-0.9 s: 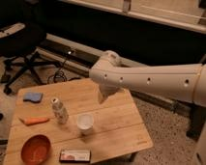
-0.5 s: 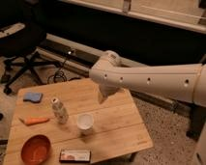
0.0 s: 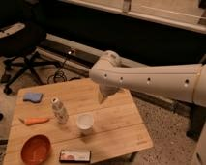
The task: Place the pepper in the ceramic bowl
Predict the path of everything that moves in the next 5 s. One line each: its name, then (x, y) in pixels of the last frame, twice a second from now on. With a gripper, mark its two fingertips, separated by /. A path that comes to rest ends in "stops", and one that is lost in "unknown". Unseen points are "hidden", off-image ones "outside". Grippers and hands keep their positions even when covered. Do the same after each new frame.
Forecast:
robot's right gripper: (100, 101)/(120, 89) (100, 101)/(120, 89) (100, 101)/(120, 89) (100, 101)/(120, 89) (93, 88)/(111, 71) (73, 89)/(87, 68) (54, 98)/(64, 73) (42, 106)/(48, 80) (30, 110)/(34, 85) (30, 113)/(32, 90) (35, 115)/(38, 93)

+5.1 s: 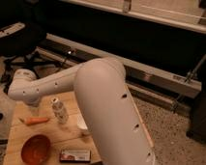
orange pepper with green stem: (34, 121) (34, 121) (34, 121) (34, 121) (35, 121) (35, 120) (35, 119) (33, 119) (29, 120) (26, 132) (29, 145)
robot's right gripper: (35, 115)/(38, 93) (35, 115)/(38, 93) (34, 115)/(37, 93) (25, 121)/(25, 99) (22, 129)/(23, 108) (24, 132)/(25, 113) (25, 125)/(26, 119) (16, 117)/(16, 116) (9, 118)/(9, 117) (6, 134)/(6, 132) (7, 158)/(9, 145)

